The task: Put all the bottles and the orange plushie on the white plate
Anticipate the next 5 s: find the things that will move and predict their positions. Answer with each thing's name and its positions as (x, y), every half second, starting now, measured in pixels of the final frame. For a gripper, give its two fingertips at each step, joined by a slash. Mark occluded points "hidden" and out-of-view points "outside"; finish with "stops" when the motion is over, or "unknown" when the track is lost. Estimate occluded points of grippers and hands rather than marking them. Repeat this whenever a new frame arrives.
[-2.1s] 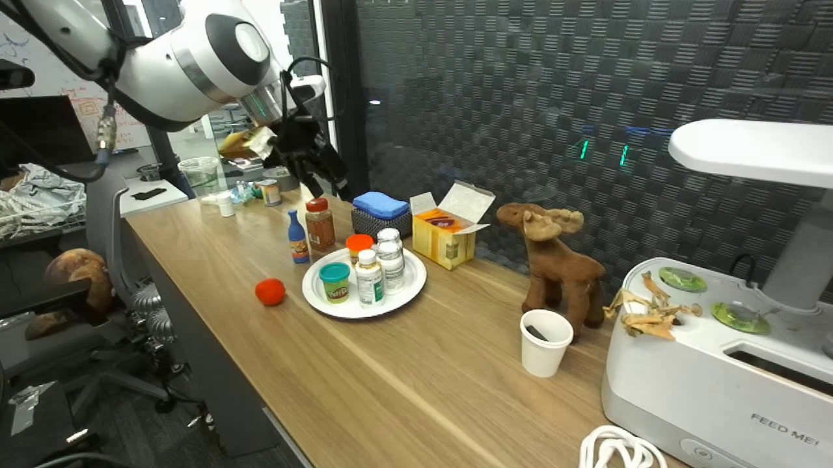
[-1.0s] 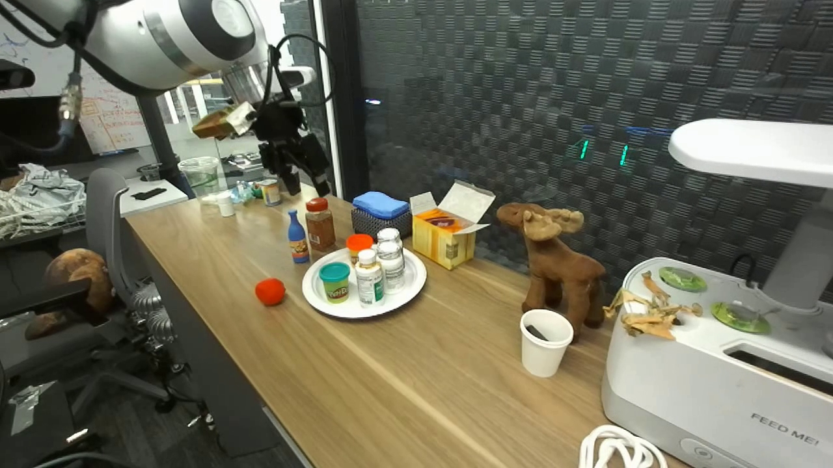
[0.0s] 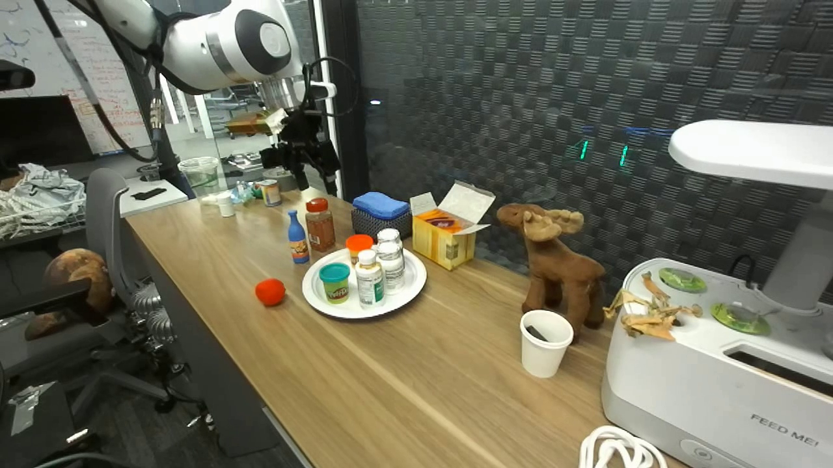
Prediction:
spice jar with red lid: (320, 225) (320, 225) (320, 225) (320, 224) (323, 214) (338, 197) (346, 208) (353, 217) (360, 226) (367, 235) (364, 244)
gripper: (333, 191)/(307, 189) (327, 195)/(301, 192) (327, 209)/(304, 202) (325, 216)/(313, 211) (323, 206)/(311, 202) (343, 180)/(331, 179) (346, 192)/(337, 190) (348, 202)/(341, 198) (361, 219)/(355, 212) (364, 231)/(358, 222) (355, 233)/(348, 224)

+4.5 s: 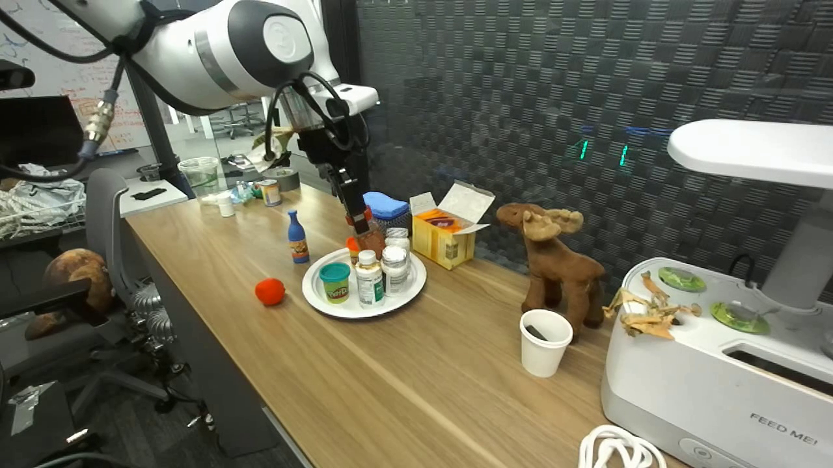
spice jar with red lid: (367, 235) (364, 245) (361, 255) stops
gripper: (364, 231)/(357, 222) (355, 234)/(348, 225) (354, 251)/(347, 242) (358, 252)/(349, 239) (341, 205)/(320, 202) (321, 184)/(293, 185) (324, 201)/(295, 195) (316, 194)/(290, 188) (300, 206)/(276, 198) (299, 215)/(277, 206) (294, 216)/(286, 213)

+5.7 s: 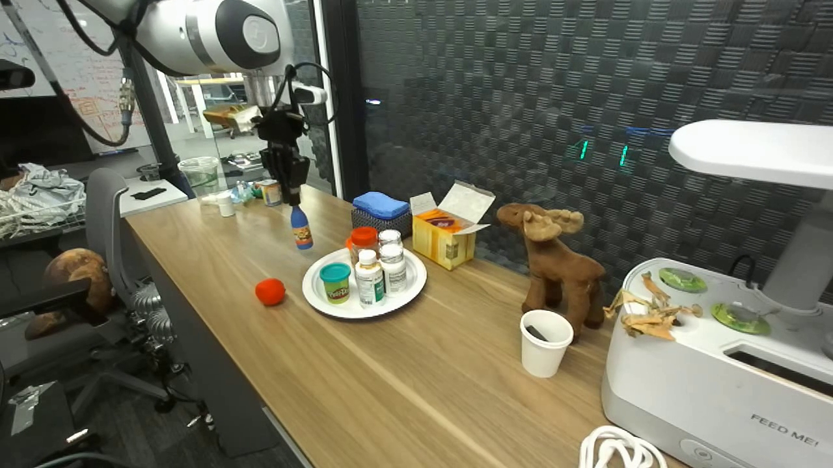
blue toy bottle: (301, 225) (311, 228) (322, 231) (335, 241) (345, 246) (350, 248) (351, 249) (342, 253) (328, 272) stops
gripper: (295, 204)/(291, 202) (306, 187)/(303, 185) (311, 210)/(308, 207) (329, 224)/(326, 221) (334, 228)/(331, 225) (344, 227)/(341, 224) (344, 230)/(340, 226) (349, 234)/(342, 225) (352, 233)/(337, 215) (345, 219)/(327, 204) (303, 216)/(287, 206)

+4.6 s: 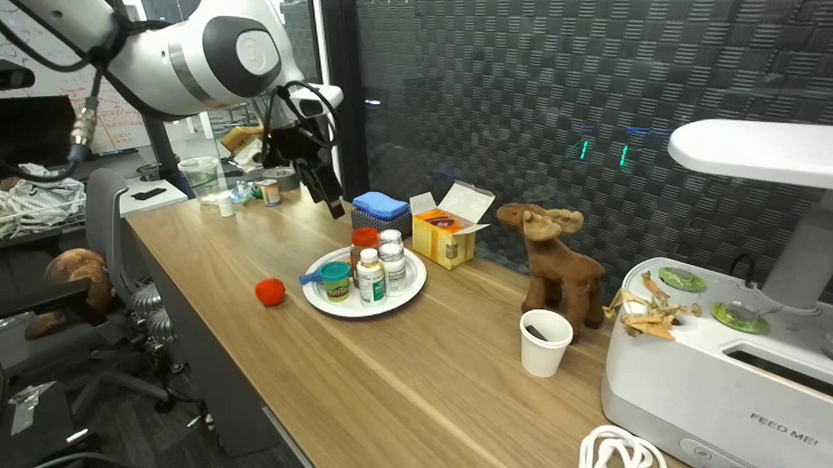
round orange plushie: (269, 291) (269, 291) (269, 291) (269, 291) (266, 290) (262, 280) (281, 249) (320, 240) (338, 243) (348, 251) (354, 256)
gripper: (340, 215)/(321, 201) (292, 221)/(279, 211) (276, 267)/(268, 252) (277, 296)/(271, 275) (280, 299)/(276, 283) (267, 291)/(265, 278) (294, 250)/(288, 241) (336, 243)/(325, 236) (350, 247)/(337, 240) (357, 251)/(344, 245) (363, 235)/(338, 226)

